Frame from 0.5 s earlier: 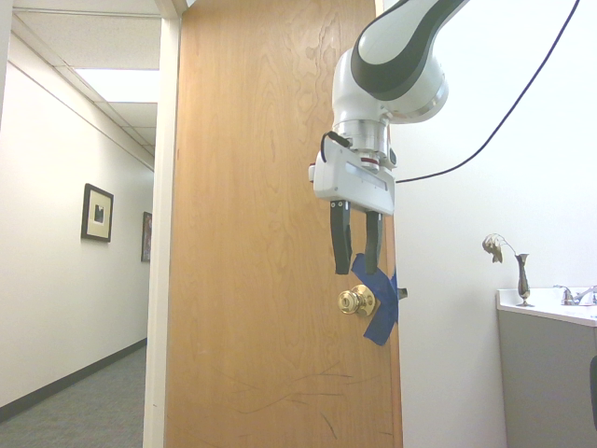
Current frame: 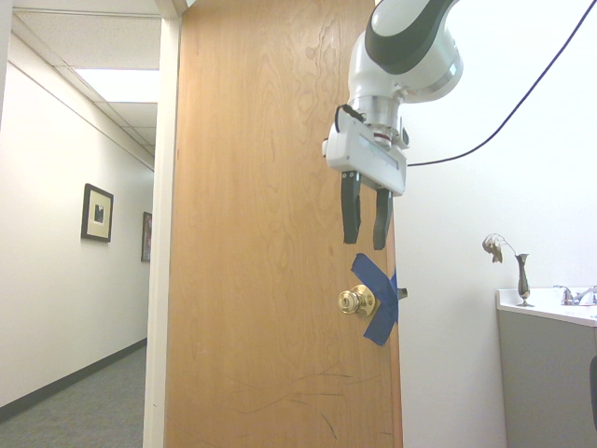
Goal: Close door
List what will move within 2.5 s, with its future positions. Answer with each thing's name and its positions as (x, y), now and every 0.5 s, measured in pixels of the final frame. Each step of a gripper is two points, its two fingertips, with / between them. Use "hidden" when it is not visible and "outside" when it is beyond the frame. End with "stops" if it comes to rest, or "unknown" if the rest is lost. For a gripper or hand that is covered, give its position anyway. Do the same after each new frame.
wooden door: (283, 229) (283, 229) (283, 229) (283, 229) (255, 229) (215, 230)
robot gripper: (350, 243)/(379, 248) (382, 174)/(413, 189) (402, 183)/(437, 195) (413, 202)/(450, 210) (352, 221)/(392, 229) (272, 226)/(318, 236)

